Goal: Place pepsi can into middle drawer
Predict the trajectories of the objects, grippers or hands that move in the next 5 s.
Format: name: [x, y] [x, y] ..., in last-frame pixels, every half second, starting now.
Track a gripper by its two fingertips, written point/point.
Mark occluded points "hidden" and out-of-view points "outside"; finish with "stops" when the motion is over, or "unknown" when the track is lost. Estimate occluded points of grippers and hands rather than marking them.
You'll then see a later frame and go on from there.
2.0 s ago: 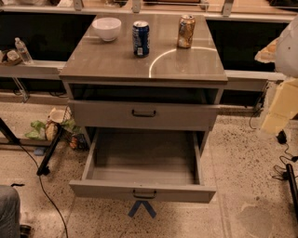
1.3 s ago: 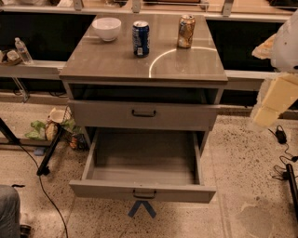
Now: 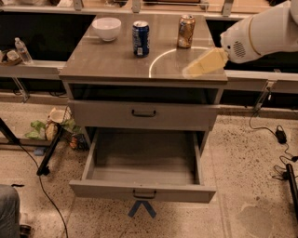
blue pepsi can: [141, 39] [141, 39] [141, 39] [141, 39] [141, 39] [141, 39] [141, 39] [141, 39] [141, 39] [145, 36] [148, 37]
robot gripper with yellow fingers: [184, 73]/[221, 37] [173, 66]/[209, 36] [161, 59]/[197, 35] [144, 56]/[178, 35] [137, 57]/[169, 36] [129, 55]/[160, 35] [120, 51]/[151, 32] [119, 47]/[149, 28] [123, 43]/[152, 26] [134, 36]/[150, 27] [138, 36]/[151, 29]

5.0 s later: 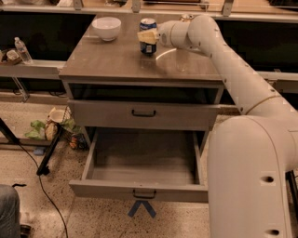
blue pepsi can: [148, 37] [156, 37] [167, 45] [171, 59] [172, 66] [168, 85] [160, 110] [156, 127] [154, 136] [151, 142] [149, 151]
robot gripper with yellow fingers: [138, 36]/[151, 29] [147, 37]/[159, 27] [158, 48]/[169, 31] [163, 63]/[174, 43] [164, 70]/[174, 49] [159, 90]/[170, 69] [153, 117]/[163, 95] [148, 134]/[158, 113] [146, 143]/[156, 121] [144, 148]/[153, 127] [142, 157]/[150, 138]

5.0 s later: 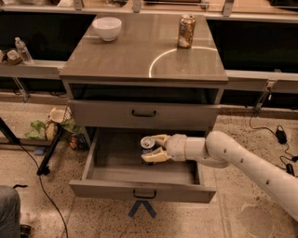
blue pepsi can: [149, 151] [147, 154] [143, 157] [141, 161] [140, 165] [140, 165] [142, 165] stops
robot gripper with yellow fingers: [142, 157]/[150, 138] [141, 160]/[148, 142] [138, 164]/[144, 145] [136, 168]/[141, 150] [135, 171]/[140, 154] [134, 172]/[140, 154] [134, 174]/[142, 153] [138, 179]/[148, 148] [140, 176]/[149, 151] [151, 167]/[158, 147] [165, 148]/[164, 144]

